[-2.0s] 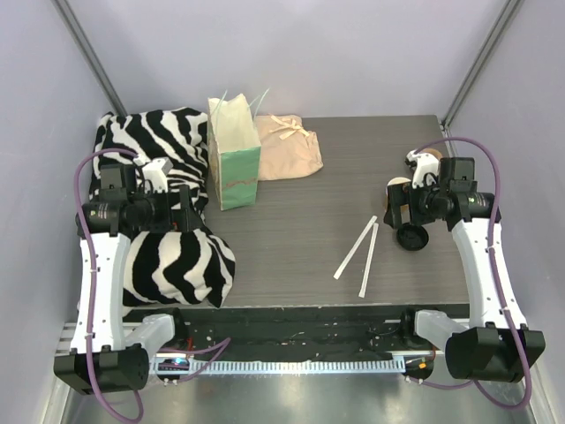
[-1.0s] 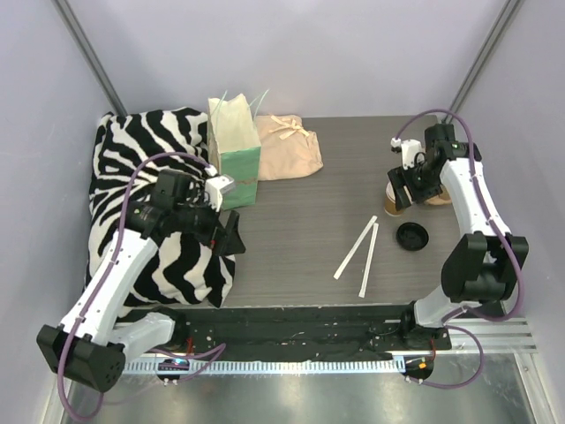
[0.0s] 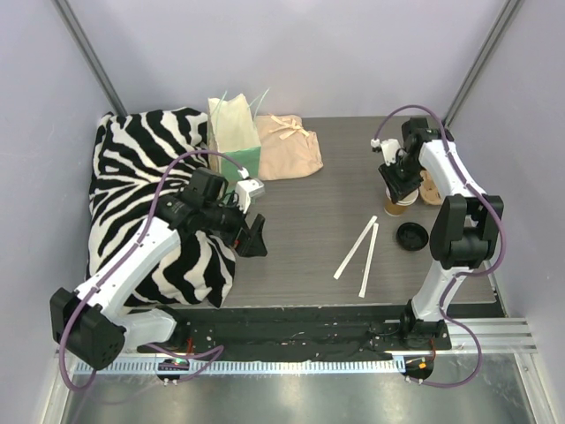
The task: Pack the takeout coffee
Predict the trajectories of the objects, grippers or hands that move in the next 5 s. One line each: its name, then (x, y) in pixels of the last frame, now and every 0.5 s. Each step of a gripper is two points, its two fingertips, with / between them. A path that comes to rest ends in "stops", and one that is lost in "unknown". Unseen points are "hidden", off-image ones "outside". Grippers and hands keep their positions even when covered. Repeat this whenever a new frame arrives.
green printed paper bag: (234, 154) (234, 154) (234, 154) (237, 149) (243, 148) (256, 156) (255, 167) stops
brown paper cup: (401, 198) (403, 199) (390, 203) (388, 204) (385, 206) (384, 206) (385, 206) (385, 206) (385, 206) (388, 204) (392, 199)
brown paper cup: (399, 201) (402, 201) (387, 205) (386, 206) (382, 208) (381, 208) (383, 208) (382, 208) (383, 208) (386, 207) (390, 202)
robot's left gripper: (251, 234)/(267, 252) (277, 232)/(294, 249) (331, 197)/(352, 194) (357, 196)/(364, 190) (368, 196)/(373, 191) (365, 204)/(371, 200) (367, 200)/(372, 196) (368, 201)/(374, 197) (370, 202)/(374, 199) (374, 199)/(377, 198) (381, 193)/(381, 193)
robot's right gripper: (394, 202)/(399, 199) (396, 196)/(396, 196) (383, 201)/(383, 201) (383, 204)/(383, 204) (380, 204)/(380, 204) (377, 204)/(377, 204) (380, 205)/(380, 205) (380, 205)/(380, 205) (378, 206)/(378, 206) (382, 205)/(382, 205) (386, 198)/(386, 198)

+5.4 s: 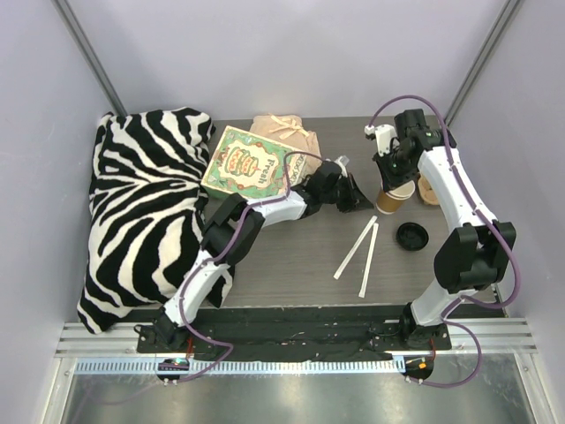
brown paper cup: (395, 195) (397, 198) (399, 200) (397, 202) (399, 199) (406, 178) (413, 154) (409, 172) (377, 186) (307, 237) (299, 243)
robot's left gripper: (373, 206)/(373, 206) (367, 207)/(371, 204) (374, 197)/(380, 191) (378, 201)/(384, 195) (380, 199)/(383, 196) (378, 203)/(383, 199) (371, 178)/(383, 173) (284, 165)/(312, 184) (240, 165)/(269, 177) (184, 173)/(214, 170) (192, 177)/(220, 173)
robot's right gripper: (387, 189)/(387, 189) (389, 195)/(389, 195) (389, 196)/(389, 196) (387, 197)/(387, 197) (387, 195)/(387, 195) (392, 183)/(392, 183) (410, 151)/(410, 151) (406, 175)/(406, 175) (371, 184)/(371, 184) (302, 244)/(302, 244) (295, 254)/(297, 246)

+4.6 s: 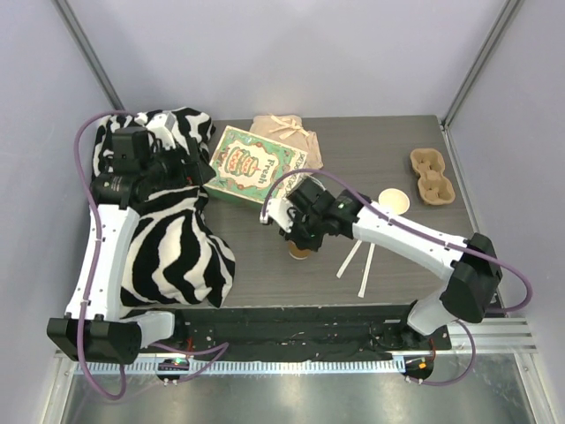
black cup lid: hidden hidden (412, 236) (412, 236) (412, 236) (412, 236) (412, 236) (413, 238) (414, 237) (412, 240) (406, 246)
black cup lid: hidden hidden (412, 238) (412, 238) (412, 238) (412, 238) (412, 238) (413, 239) (414, 238) (412, 242) (406, 248)
robot's left gripper: (185, 176)/(215, 172) (193, 177)/(220, 173) (198, 172)/(224, 167) (201, 166)/(227, 165) (209, 177)/(232, 177) (212, 175)/(234, 176) (213, 175)/(235, 175) (216, 177)/(238, 177) (278, 196)/(297, 198) (319, 205)/(331, 203) (370, 224)/(379, 223)
robot's right gripper: (301, 245)/(301, 245) (295, 255)/(298, 244) (311, 218)/(325, 191) (396, 223)/(418, 211) (399, 249)/(411, 241) (400, 244)/(409, 238) (400, 245)/(406, 240) (403, 245)/(403, 245) (403, 240)/(403, 240) (406, 250)/(407, 249) (405, 260)/(405, 260)

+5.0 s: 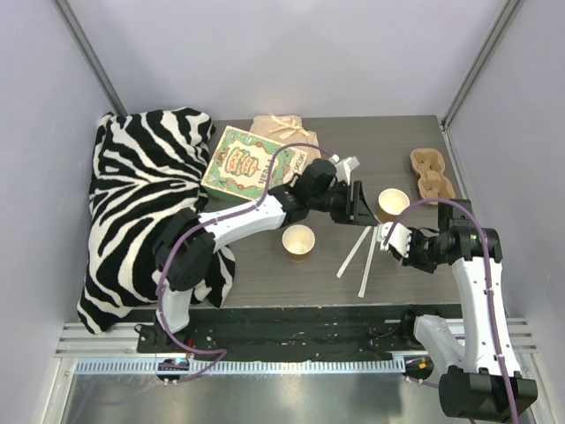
black cup lid: (406, 246) hidden hidden hidden hidden hidden hidden (400, 231) (364, 211) (327, 206) (314, 201)
robot's left gripper: (368, 222)/(376, 221) (388, 234)/(398, 233) (392, 241)/(403, 240) (400, 244)/(410, 243) (402, 248)/(412, 247) (408, 248)/(411, 248) (411, 237)/(411, 237) (399, 223)/(400, 223) (350, 194)/(350, 194) (303, 191)/(303, 191) (300, 193)/(301, 193)
robot's right gripper: (405, 260)/(405, 260) (405, 264)/(405, 264) (407, 266)/(407, 266) (409, 272)/(409, 272) (409, 275)/(409, 274) (413, 271)/(413, 271) (413, 273)/(419, 254) (408, 266)/(417, 243) (397, 226)/(412, 196) (396, 277)/(397, 261) (404, 272)/(404, 260)

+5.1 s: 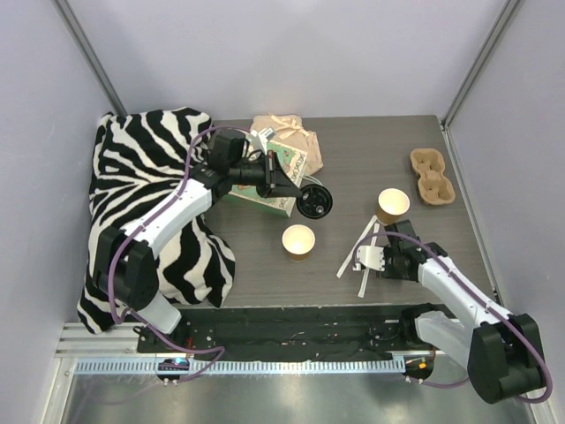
black cup lid: (314, 201) (308, 202) (305, 213) (304, 224) (305, 223) (311, 195) (297, 176) (288, 173) (288, 177) (289, 182) (291, 184)
robot's left gripper: (300, 193)/(300, 193) (294, 195)/(295, 194) (292, 204)/(292, 204) (291, 215)/(291, 215) (290, 219)/(290, 218) (272, 210)/(280, 198) (240, 170)/(246, 163) (255, 168)/(260, 165) (267, 175)/(272, 174) (268, 172)/(271, 170) (277, 180)/(279, 179)
robot's right gripper: (404, 272)/(405, 260) (413, 256)/(415, 244) (394, 231)/(401, 207) (322, 250)/(316, 220) (315, 240)/(313, 234) (314, 222)/(314, 221) (304, 175)/(304, 175) (299, 175)/(299, 175) (300, 178)/(300, 178) (301, 184)/(301, 184) (301, 184)/(301, 184)

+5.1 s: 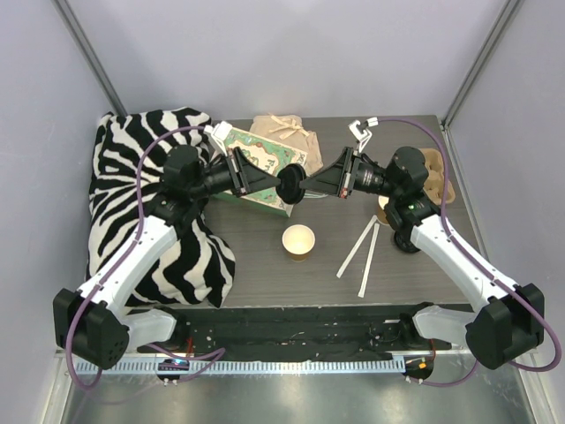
black cup lid: (291, 184) (292, 188) (291, 218) (294, 235) (296, 239) stops
robot's left gripper: (278, 181)/(280, 180) (279, 186)/(279, 185) (276, 209)/(276, 209) (284, 226)/(284, 226) (288, 229)/(289, 229) stops
robot's right gripper: (301, 184)/(301, 184) (301, 188)/(301, 188) (309, 194)/(319, 194) (326, 223)/(333, 221) (323, 234)/(325, 233) (317, 232)/(320, 232) (314, 234)/(316, 233) (308, 237)/(311, 238) stops

